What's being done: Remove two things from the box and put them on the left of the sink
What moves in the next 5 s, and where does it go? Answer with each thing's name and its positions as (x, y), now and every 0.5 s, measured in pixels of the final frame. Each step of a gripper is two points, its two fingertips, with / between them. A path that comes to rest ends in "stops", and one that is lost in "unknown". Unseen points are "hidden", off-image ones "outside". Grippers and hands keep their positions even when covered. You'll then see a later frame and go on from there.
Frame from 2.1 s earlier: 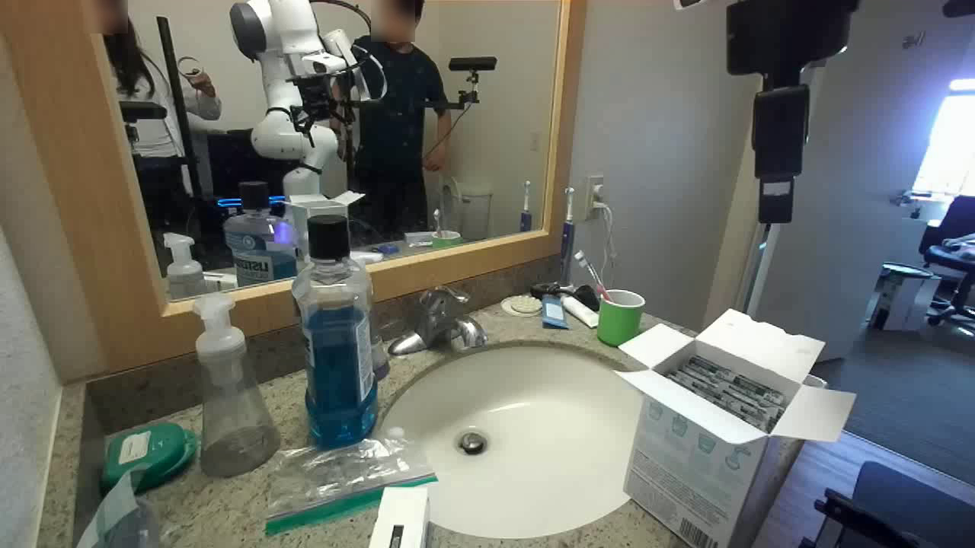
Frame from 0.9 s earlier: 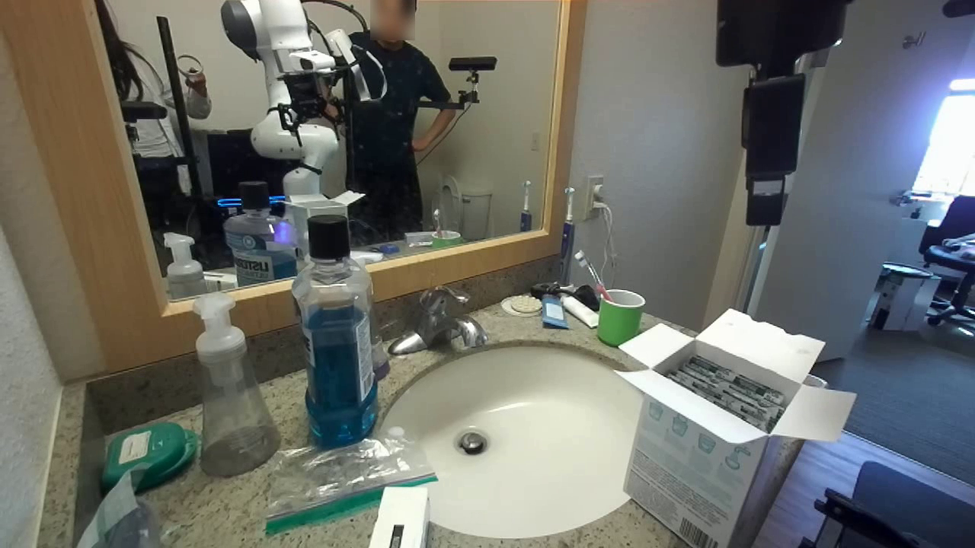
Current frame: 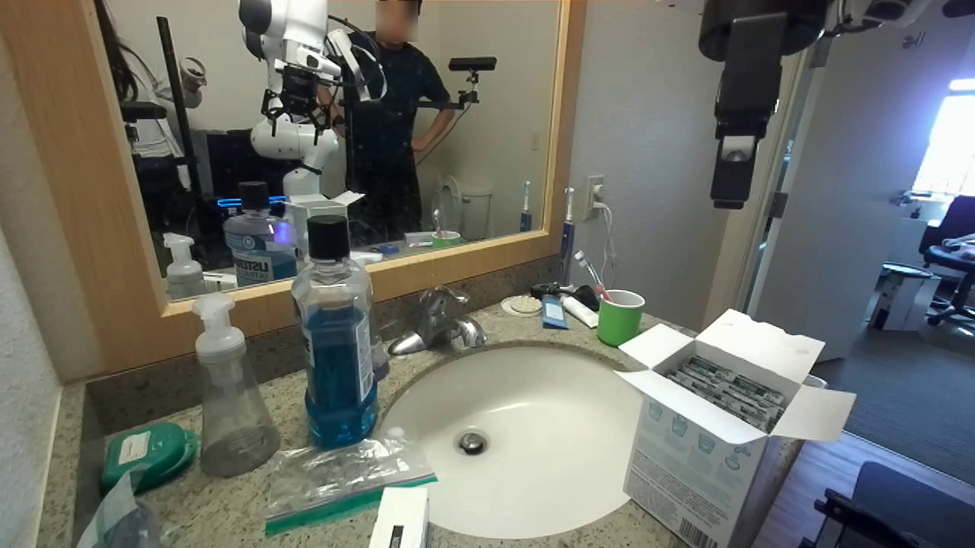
gripper: (723, 209)/(726, 201) (711, 210)/(682, 181) (718, 219)/(670, 206) (724, 222)/(675, 217) (722, 243)/(688, 243) (708, 270)/(691, 273) (702, 287)/(681, 293) (691, 308)/(678, 313) (721, 341)/(707, 349) (727, 340)/(721, 346) (726, 351)/(718, 360)

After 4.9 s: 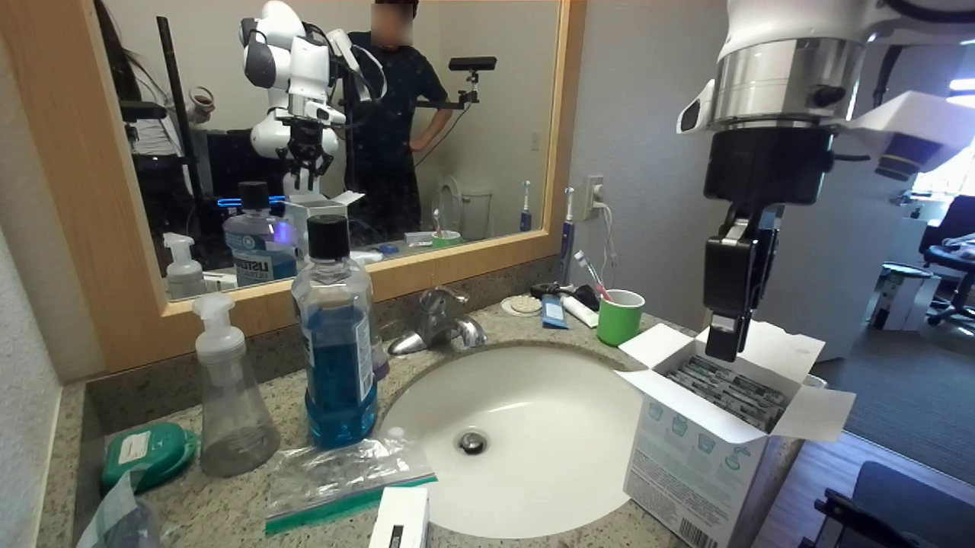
gripper: (726, 349)/(718, 357) (714, 361)/(703, 370) (685, 364)/(676, 370) (673, 373)/(664, 377) (670, 380)/(666, 382) (679, 381)/(677, 381) (691, 345)/(689, 346) (697, 350)/(691, 355) (712, 359)/(693, 373) (710, 374)/(699, 383) (709, 380)/(700, 387)

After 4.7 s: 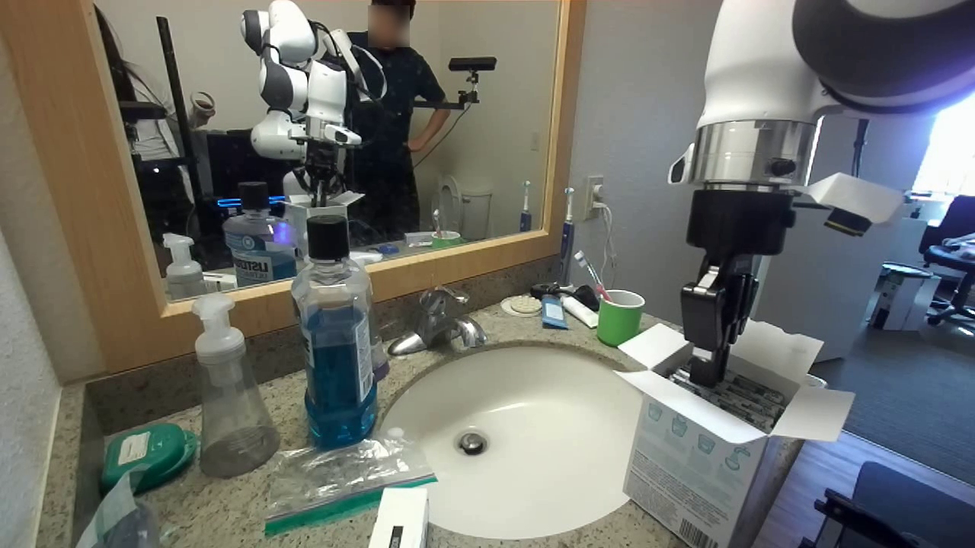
gripper: (709, 378)/(701, 384) (706, 385)/(698, 391) (685, 400)/(677, 406) (680, 407)/(678, 408) (695, 363)/(693, 364) (729, 321)/(727, 322) (741, 315)/(739, 317) (748, 333)/(737, 345) (750, 324)/(723, 352) (749, 333)/(724, 359) (744, 351)/(729, 368)

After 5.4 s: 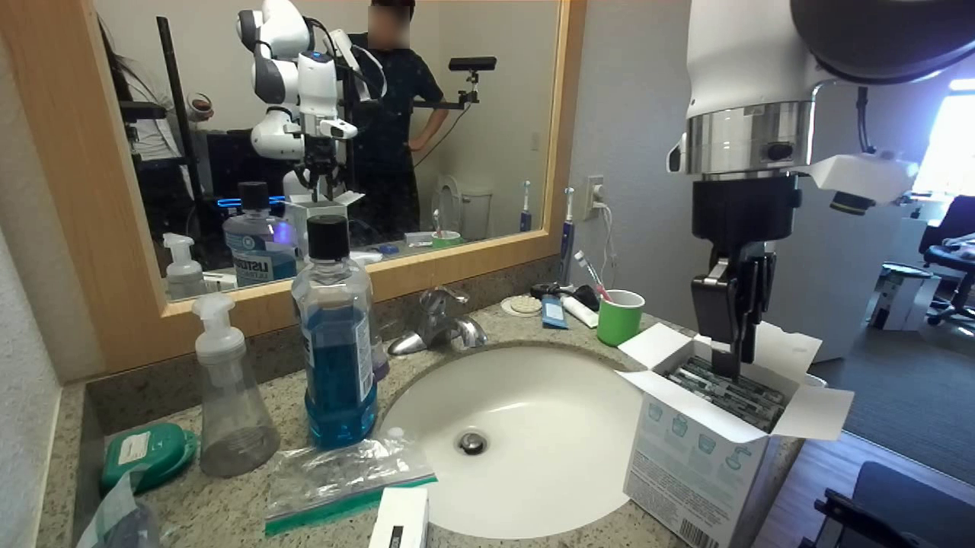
white and green foil tablet sheet: (710, 441) (710, 441) (710, 441) (709, 441) (707, 439) (705, 437) (705, 437) (711, 413) (723, 362) (735, 310) (711, 204)
white and green foil tablet sheet: (716, 437) (716, 437) (716, 437) (716, 436) (713, 434) (710, 433) (710, 434) (715, 410) (727, 359) (738, 308) (714, 202)
gripper: (738, 359)/(724, 374) (725, 374)/(721, 378) (718, 376)/(707, 387) (709, 378)/(699, 387) (702, 379)/(694, 386) (696, 381)/(688, 387) (694, 389)/(687, 394) (693, 388)/(691, 389) (711, 352)/(710, 353) (729, 250)/(728, 251) (708, 127)/(708, 127)

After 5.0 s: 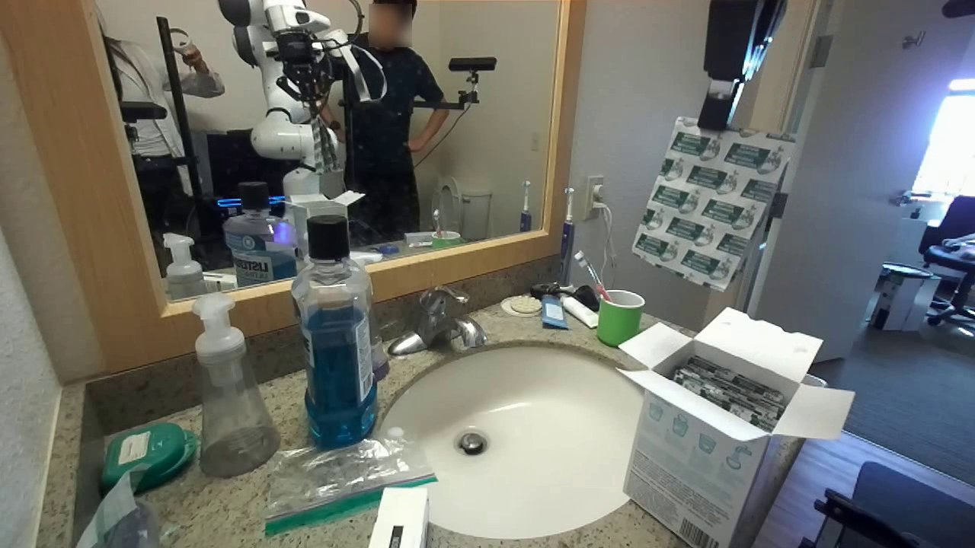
white and green foil tablet sheet: (711, 204) (649, 156) (548, 175) (485, 215) (450, 246) (419, 279) (376, 328) (342, 377) (349, 412) (352, 453) (316, 469)
white and green foil tablet sheet: (714, 202) (652, 156) (551, 174) (490, 211) (454, 240) (424, 271) (383, 316) (351, 363) (358, 397) (363, 435) (328, 451)
gripper: (708, 127)/(708, 127) (640, 71)/(640, 71) (532, 92)/(531, 92) (459, 136)/(458, 137) (422, 153)/(421, 154) (388, 182)/(387, 183) (339, 227)/(337, 228) (302, 282)/(301, 283) (312, 325)/(311, 326) (319, 376)/(318, 378) (286, 379)/(285, 381)

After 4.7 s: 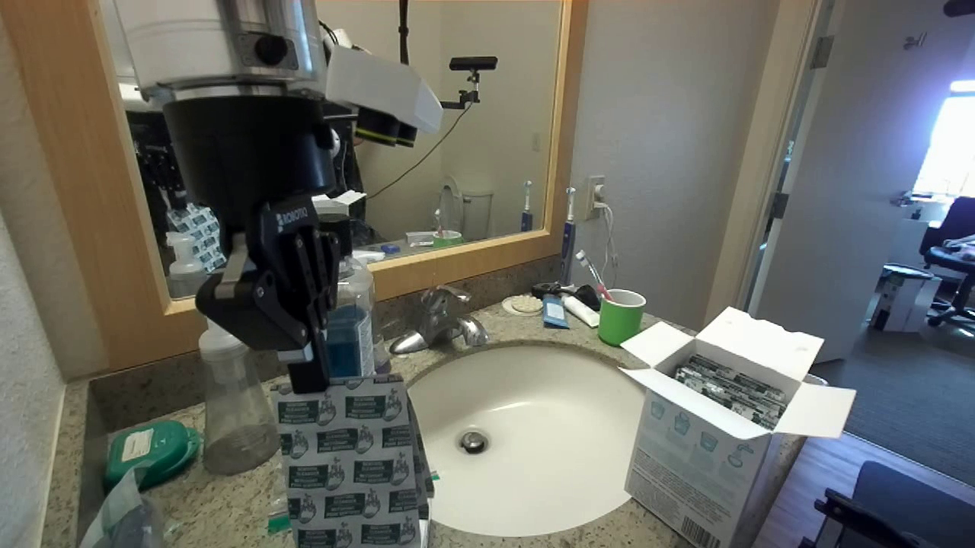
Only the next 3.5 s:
white and green foil tablet sheet: (349, 473) (287, 466) (248, 474) (246, 494) (250, 493) (272, 488) (283, 495) (282, 502)
white and green foil tablet sheet: (360, 454) (300, 448) (261, 455) (259, 472) (264, 471) (280, 476) (292, 482) (293, 484)
gripper: (310, 389)/(309, 391) (251, 368)/(250, 369) (211, 400)/(209, 401) (208, 418)/(207, 419) (220, 409)/(218, 411) (217, 388)/(206, 396) (216, 325)/(159, 360) (253, 166)/(177, 186)

